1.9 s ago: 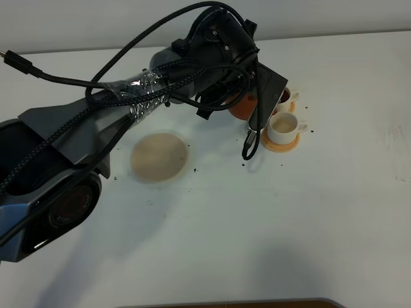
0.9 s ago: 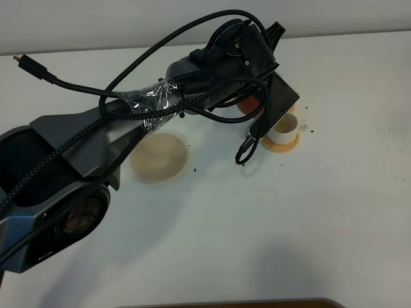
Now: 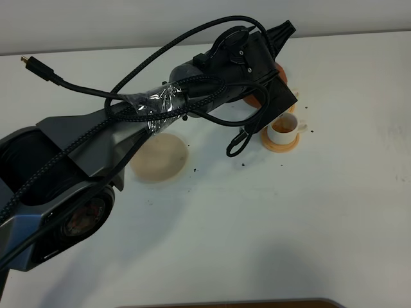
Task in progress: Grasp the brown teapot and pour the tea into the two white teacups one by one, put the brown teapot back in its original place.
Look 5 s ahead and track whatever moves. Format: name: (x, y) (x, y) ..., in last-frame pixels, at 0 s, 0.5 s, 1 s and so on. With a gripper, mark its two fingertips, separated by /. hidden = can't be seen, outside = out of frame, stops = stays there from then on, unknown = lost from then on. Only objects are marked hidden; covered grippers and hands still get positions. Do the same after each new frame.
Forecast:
brown teapot: (260, 84) (263, 81) (265, 80) (267, 79) (269, 79) (272, 78) (272, 79) (274, 79) (267, 80) (250, 83) (224, 98)
black robot gripper: (238, 73)/(236, 80) (240, 69)/(239, 76) (242, 67)/(241, 74) (244, 67)/(244, 74) (245, 67)/(246, 73) (247, 66)/(248, 73) (247, 66)/(249, 73) (249, 67)/(251, 73) (243, 68)/(243, 75) (227, 69)/(223, 77) (197, 90)/(196, 98)

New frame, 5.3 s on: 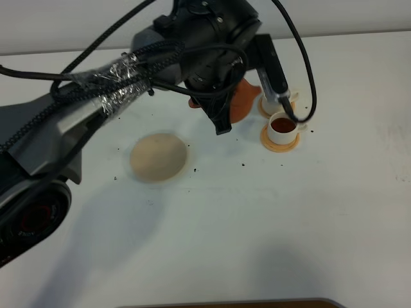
brown teapot: (228, 99) (205, 92) (164, 133) (160, 147) (154, 150) stops
black robot gripper: (196, 98)/(198, 106) (178, 104)/(187, 110) (139, 148)/(149, 152) (137, 162)/(147, 167) (131, 166)/(141, 171) (133, 168)/(144, 172) (127, 170)/(142, 175) (85, 188)/(113, 199) (35, 227)/(66, 240) outside outside

